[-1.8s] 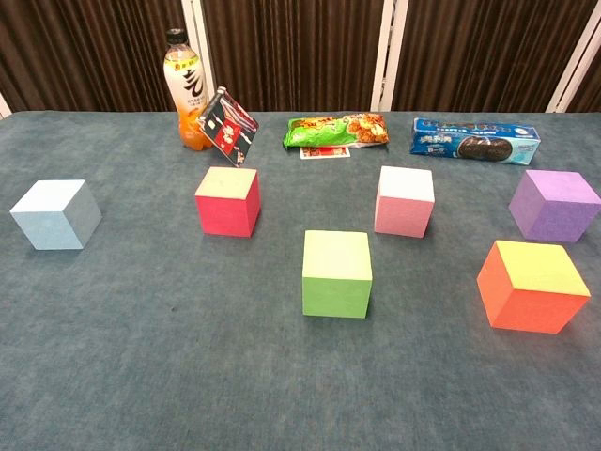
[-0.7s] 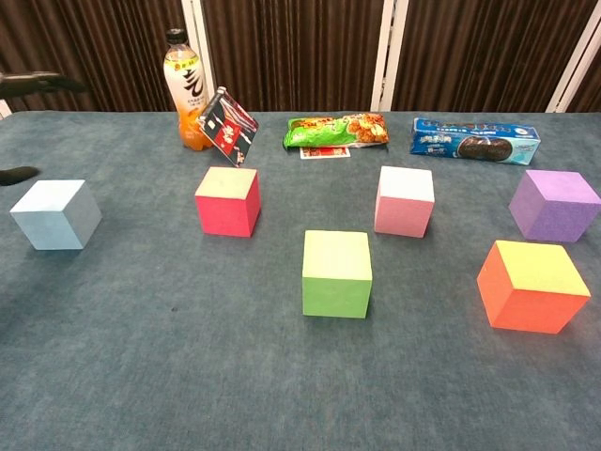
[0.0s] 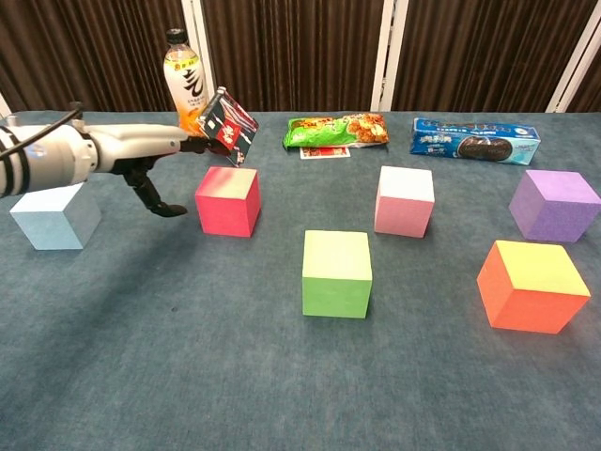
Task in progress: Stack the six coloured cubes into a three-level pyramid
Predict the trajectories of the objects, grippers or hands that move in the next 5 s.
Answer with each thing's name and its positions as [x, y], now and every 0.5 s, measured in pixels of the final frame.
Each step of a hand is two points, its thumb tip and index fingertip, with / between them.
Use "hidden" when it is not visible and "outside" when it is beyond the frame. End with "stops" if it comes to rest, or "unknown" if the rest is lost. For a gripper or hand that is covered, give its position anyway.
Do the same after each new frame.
red cube: [228, 201] [230, 200] [243, 199] [249, 200] stops
pink cube: [404, 201] [404, 201] [404, 201] [404, 201] [404, 201] [404, 201] [404, 201] [386, 192] [344, 192] [314, 198] [301, 201]
left robot hand: [186, 210]/[231, 153] [217, 209]/[250, 160] [242, 207]/[268, 164] [248, 210]/[278, 160] [225, 189]/[260, 126] [152, 166]/[186, 92] [136, 166]/[167, 89] [121, 162]/[150, 83] [108, 159]/[137, 79] [104, 161]/[132, 81] [104, 163]/[131, 85]
right robot hand: outside outside outside outside [583, 180]/[545, 70] [459, 199]/[430, 130] [420, 214]/[404, 158] [391, 208]/[380, 157] [347, 206]/[338, 157] [315, 211]/[309, 164] [301, 215]/[297, 167]

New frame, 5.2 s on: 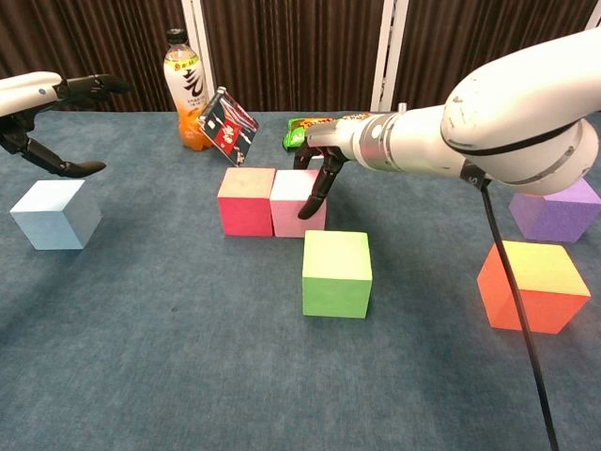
purple cube: [554, 206] [554, 206] [554, 206] [554, 206] [554, 206] [548, 205] [446, 167] [383, 188] [355, 200] stops
left robot hand: [105, 165]/[132, 88] [105, 168]/[133, 91] [101, 164]/[131, 86] [106, 163]/[136, 83] [112, 165]/[142, 84] [101, 159]/[129, 76] [82, 149]/[108, 63] [72, 157]/[99, 72] [70, 163]/[97, 80] stops
right robot hand: [300, 217]/[295, 169] [296, 221]/[287, 168] [329, 200]/[314, 137] [492, 176]/[470, 109] [576, 215]/[547, 156] [547, 218]/[534, 166] [445, 180]/[432, 127] [379, 201]/[370, 150] [348, 213]/[342, 164] [348, 220]/[338, 163] [380, 200]/[365, 139]

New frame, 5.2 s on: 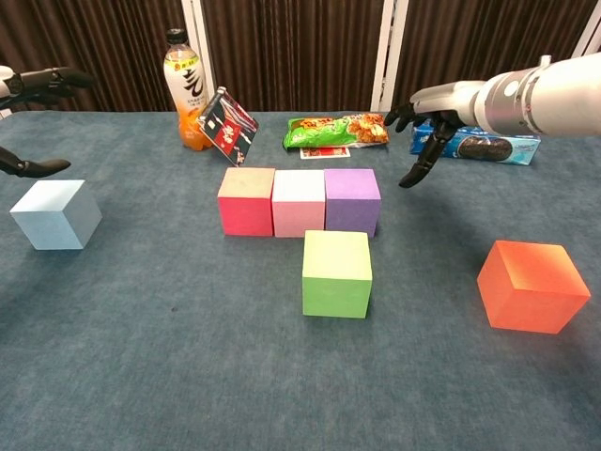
left robot hand: [70, 163]/[97, 82] [72, 167]/[98, 87] [74, 169]/[101, 89] [120, 175]/[152, 104] [177, 181]/[215, 122] [208, 210]/[240, 154] [228, 214]/[254, 162] [235, 210]/[254, 168] stops
right robot hand: [400, 185]/[385, 124] [381, 199]/[364, 139] [370, 204]/[353, 144] [439, 168]/[420, 100] [527, 123]/[505, 43] [550, 138]/[528, 59] [553, 148]/[534, 70] [556, 151]/[538, 73] [562, 148]/[544, 70] [567, 148]/[548, 70] [567, 151]/[549, 72]

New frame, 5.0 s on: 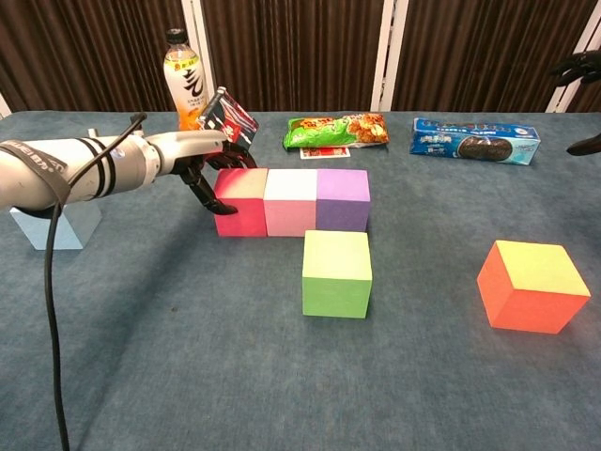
red cube: [240, 202] [246, 202] [248, 202] [249, 202] [249, 202] [254, 202] [260, 201] stops
pink cube: [290, 202] [296, 203] [299, 203] [300, 203] [300, 203] [305, 203] [311, 203] stops
purple cube: [343, 202] [349, 204] [352, 205] [352, 205] [352, 205] [357, 204] [362, 204] stops
light blue cube: [57, 214] [57, 214] [57, 214] [57, 214] [57, 214] [57, 214] [57, 214] [57, 214] [57, 214] [63, 209] [114, 177]
left robot hand: [237, 210]/[256, 169] [243, 211]/[263, 169] [244, 216]/[270, 165] [233, 205]/[263, 148] [220, 201]/[251, 144] [222, 204]/[253, 148] [176, 179]/[206, 123] [59, 169]/[94, 108] [9, 215]/[48, 153] [35, 215]/[66, 167] [95, 179]/[117, 141]
right robot hand: [567, 151]/[549, 72] [572, 151]/[554, 73] [573, 151]/[556, 74] [577, 148]/[561, 70] [584, 147]/[567, 69] [591, 148]/[575, 70] [595, 148]/[580, 70] outside outside outside outside

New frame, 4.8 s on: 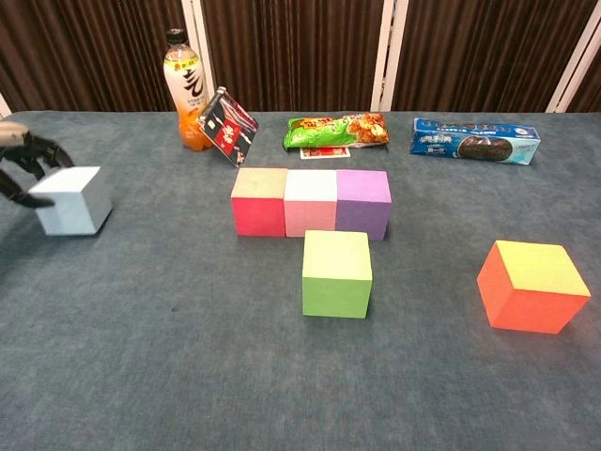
light blue cube: [71, 201] [178, 140] [252, 146] [285, 146] [283, 153] [284, 159] stops
left robot hand: [54, 203]/[74, 167] [157, 143]/[180, 101] [237, 148]/[256, 107] [276, 149]/[290, 106] [275, 156]/[284, 110] [276, 163]/[284, 114] [276, 165]/[284, 113] [277, 165]/[285, 107] [278, 165]/[288, 104] [276, 166]/[288, 102] [269, 163]/[284, 97]

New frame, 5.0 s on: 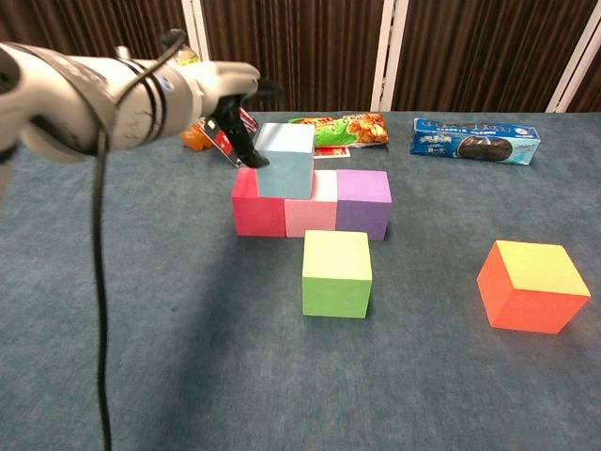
orange cube: [532, 286] [532, 286] [532, 286] [532, 286] [523, 252] [442, 147] [372, 139] [353, 155] [350, 159] stops
left robot hand: [269, 163]/[284, 97] [178, 82]/[197, 0] [96, 87]/[118, 4] [29, 121]/[59, 33] [14, 122]/[39, 27] [4, 132]/[31, 36] [0, 152]/[29, 60] [0, 158]/[28, 67] [0, 164]/[29, 75] [0, 167]/[29, 79] [0, 170]/[30, 83]
right robot hand: outside [599, 230]/[595, 145] [581, 299]/[537, 214] [559, 305]/[529, 241] [541, 269]/[522, 204] [458, 153]/[441, 101] [382, 143]/[373, 101] [361, 158]/[355, 117] [357, 162]/[352, 120] [355, 164]/[350, 122] [353, 165]/[349, 123]

